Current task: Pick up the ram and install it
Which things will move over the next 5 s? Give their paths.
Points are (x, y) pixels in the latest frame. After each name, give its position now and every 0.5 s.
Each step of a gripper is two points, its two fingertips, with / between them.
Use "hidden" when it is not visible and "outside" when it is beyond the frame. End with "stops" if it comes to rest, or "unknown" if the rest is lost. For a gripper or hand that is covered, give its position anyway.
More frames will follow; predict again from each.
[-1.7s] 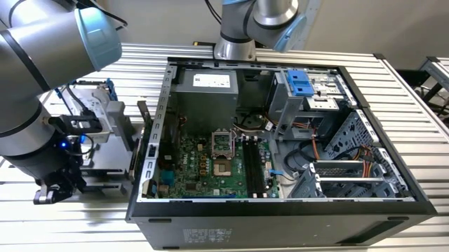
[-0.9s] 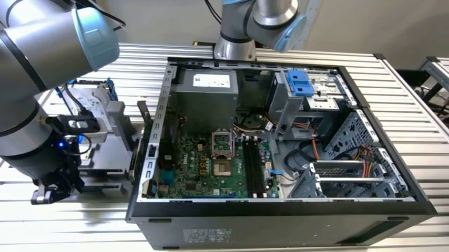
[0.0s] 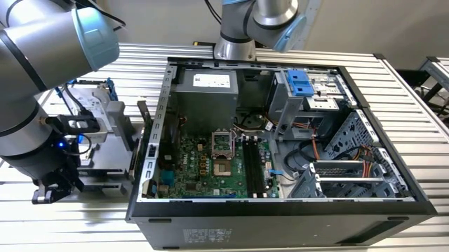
RAM stick: (86, 188) (86, 188) (85, 187) (85, 187) (85, 186) (84, 185) (83, 183) (82, 181) (82, 180) stops
gripper: (78, 188)/(78, 188) (78, 188)/(78, 188) (78, 188)/(78, 188) (77, 187)/(77, 187) (76, 186)/(76, 186) (74, 185)/(74, 185) (74, 183)/(74, 183) (73, 182)/(73, 182) (72, 181)/(72, 181) (70, 180)/(70, 180) (69, 178)/(69, 178)

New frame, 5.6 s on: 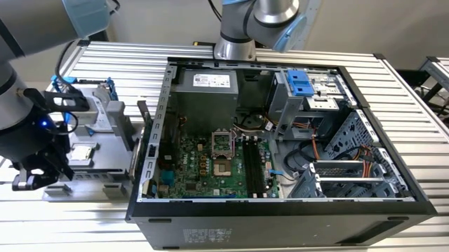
RAM stick: (79, 177) (78, 176) (77, 175) (76, 173) (75, 171) (73, 169) (72, 167) (70, 165) (69, 162) (68, 158) (68, 154)
gripper: (68, 177)/(68, 177) (67, 175)/(67, 175) (65, 174)/(65, 174) (64, 172)/(64, 172) (62, 170)/(62, 170) (60, 168)/(60, 168) (58, 166)/(58, 166) (56, 164)/(56, 164) (56, 162)/(56, 162) (56, 158)/(56, 158) (57, 154)/(57, 154)

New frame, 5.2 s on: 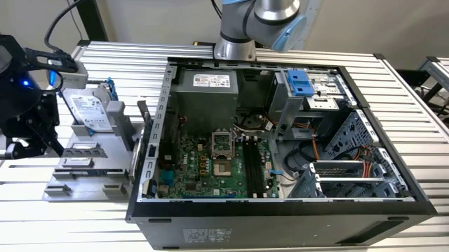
RAM stick: (67, 153) (66, 150) (63, 147) (60, 143) (58, 140) (55, 137) (52, 134) (50, 132) (49, 130) (47, 128) (46, 126)
gripper: (57, 153)/(57, 153) (57, 149)/(57, 149) (55, 146)/(55, 146) (52, 143)/(52, 143) (49, 139)/(49, 139) (46, 135)/(46, 135) (44, 133)/(44, 133) (43, 132)/(43, 132) (42, 131)/(42, 131) (40, 128)/(40, 128) (37, 124)/(37, 124)

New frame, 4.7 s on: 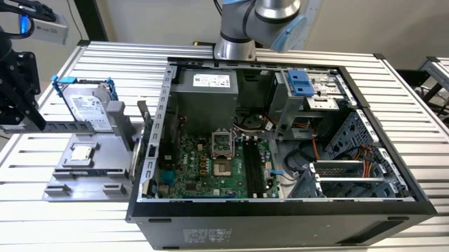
RAM stick: (46, 127) (45, 125) (44, 123) (42, 121) (42, 120) (46, 120) (49, 120) (54, 120) (62, 120) (69, 120) (76, 120)
gripper: (39, 126)/(39, 126) (36, 122)/(36, 122) (34, 119)/(34, 119) (33, 119)/(33, 119) (33, 119)/(33, 119) (36, 119)/(36, 119) (42, 119)/(42, 119) (48, 119)/(48, 119) (55, 119)/(55, 119) (62, 119)/(62, 119) (69, 119)/(69, 119)

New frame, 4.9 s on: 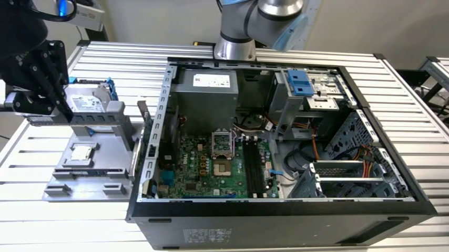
RAM stick: (74, 120) (81, 120) (88, 120) (95, 120) (103, 120) (111, 120) (117, 120) (124, 120) (131, 120) (141, 120) (150, 120)
gripper: (67, 119)/(67, 119) (75, 119)/(75, 119) (83, 119)/(83, 119) (90, 119)/(90, 119) (98, 119)/(98, 119) (105, 120)/(105, 120) (113, 120)/(113, 120) (121, 120)/(121, 120) (129, 120)/(129, 120) (137, 120)/(137, 120) (146, 120)/(146, 120)

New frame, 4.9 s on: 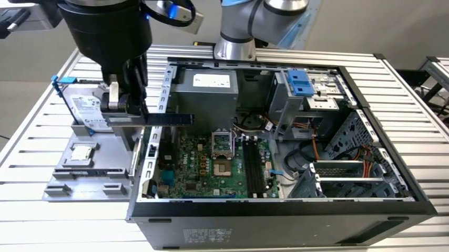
RAM stick: (149, 120) (157, 120) (165, 120) (174, 120) (181, 120) (188, 120) (195, 120) (202, 120) (209, 120) (214, 120) (219, 120)
gripper: (144, 120)/(144, 120) (153, 120)/(153, 120) (162, 120)/(162, 120) (169, 120)/(169, 120) (175, 120)/(175, 120) (181, 120)/(181, 120) (189, 120)/(189, 120) (197, 120)/(197, 120) (203, 120)/(203, 120) (208, 120)/(208, 120) (212, 120)/(212, 120)

